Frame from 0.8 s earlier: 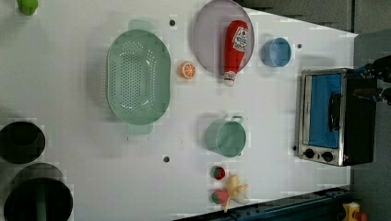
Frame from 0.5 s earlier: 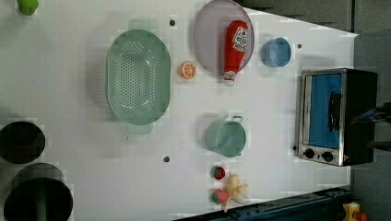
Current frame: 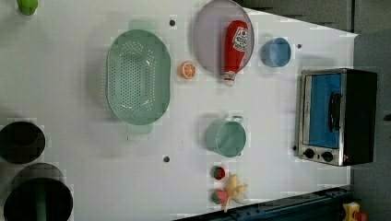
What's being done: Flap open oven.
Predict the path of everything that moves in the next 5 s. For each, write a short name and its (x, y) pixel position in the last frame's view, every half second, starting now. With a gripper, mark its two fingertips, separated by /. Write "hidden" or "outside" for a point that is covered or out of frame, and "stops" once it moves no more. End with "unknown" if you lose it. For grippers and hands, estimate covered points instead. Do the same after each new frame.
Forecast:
blue oven door with black handle: (323, 111) (323, 111) (323, 111) (323, 111) (323, 111) (323, 111) (322, 111) (314, 111) (303, 110) (294, 109) (291, 109)
black robot gripper: outside outside (355, 130)/(357, 133) (350, 124)/(352, 128) (344, 116)/(345, 119) (336, 115)/(337, 118) (333, 112)/(334, 115) (317, 111)/(318, 114) (294, 110)/(295, 113) (278, 108)/(279, 111) (276, 101)/(278, 105)

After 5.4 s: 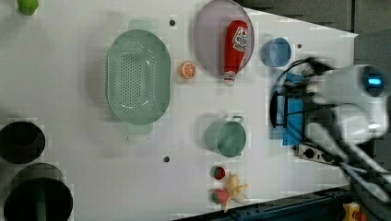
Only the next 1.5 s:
black robot gripper: (280, 89)/(282, 93) (322, 88)/(324, 92) (347, 112)/(349, 117) (358, 117)/(359, 121)

